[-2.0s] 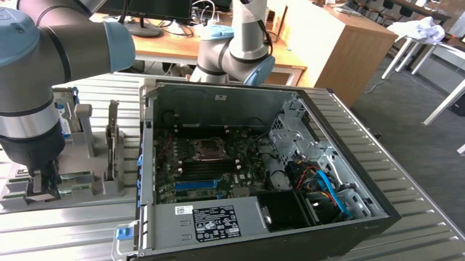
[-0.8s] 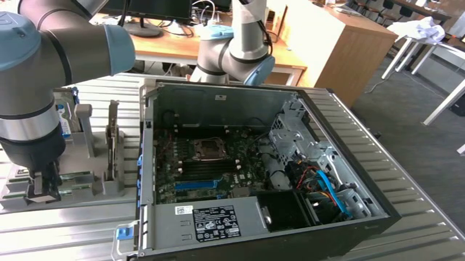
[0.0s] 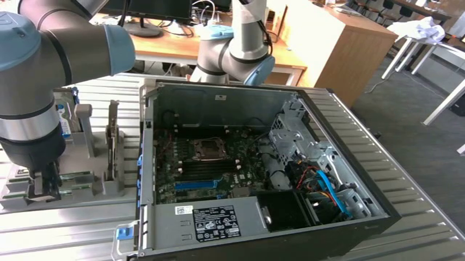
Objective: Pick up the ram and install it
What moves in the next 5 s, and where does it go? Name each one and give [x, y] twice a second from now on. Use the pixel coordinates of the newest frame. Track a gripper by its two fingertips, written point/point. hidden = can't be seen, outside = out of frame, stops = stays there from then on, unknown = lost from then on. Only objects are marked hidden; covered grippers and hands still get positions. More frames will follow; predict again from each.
gripper: [56, 188]/[55, 202] [56, 192]/[55, 198] [56, 194]/[55, 196] [56, 194]/[55, 196] [56, 194]/[55, 196] [55, 193]/[55, 195] [55, 192]/[55, 194] stops

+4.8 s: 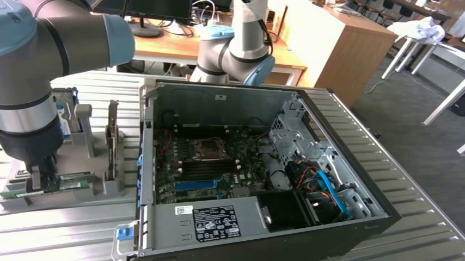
green RAM stick: [45, 191] [45, 190] [45, 189] [45, 188] [44, 187] [44, 186] [44, 184] [43, 184] [43, 183] stops
gripper: [54, 190]/[53, 191] [53, 189]/[53, 191] [53, 188]/[53, 190] [52, 187]/[52, 189] [52, 186]/[52, 188] [51, 185]/[51, 186] [51, 183]/[51, 185] [50, 182]/[50, 184] stops

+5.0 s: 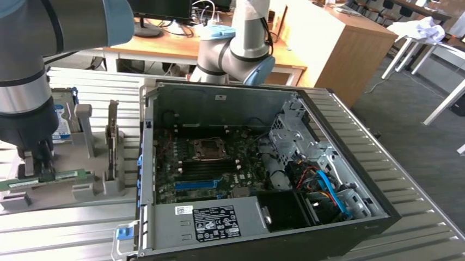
green RAM stick: [42, 180] [42, 179] [41, 178] [41, 176] [40, 175] [40, 173] [40, 172] [39, 170] [38, 169] [38, 167] [37, 165]
gripper: [49, 179]/[49, 181] [48, 178]/[48, 180] [48, 177]/[48, 178] [47, 176]/[47, 177] [47, 174]/[47, 176] [46, 173]/[46, 174] [45, 171]/[45, 173] [45, 169]/[44, 171] [44, 168]/[44, 169] stops

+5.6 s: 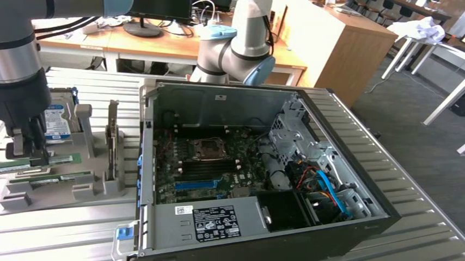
green RAM stick: [36, 163] [36, 162] [35, 160] [35, 158] [34, 157] [33, 155] [32, 153] [32, 152] [31, 150] [31, 148] [30, 146]
gripper: [42, 163]/[42, 165] [41, 162]/[41, 163] [41, 160]/[40, 162] [40, 158]/[40, 160] [39, 157]/[39, 158] [38, 155]/[38, 156] [38, 153]/[37, 155] [37, 151]/[37, 153] [36, 149]/[36, 151] [35, 147]/[35, 149] [34, 145]/[34, 147]

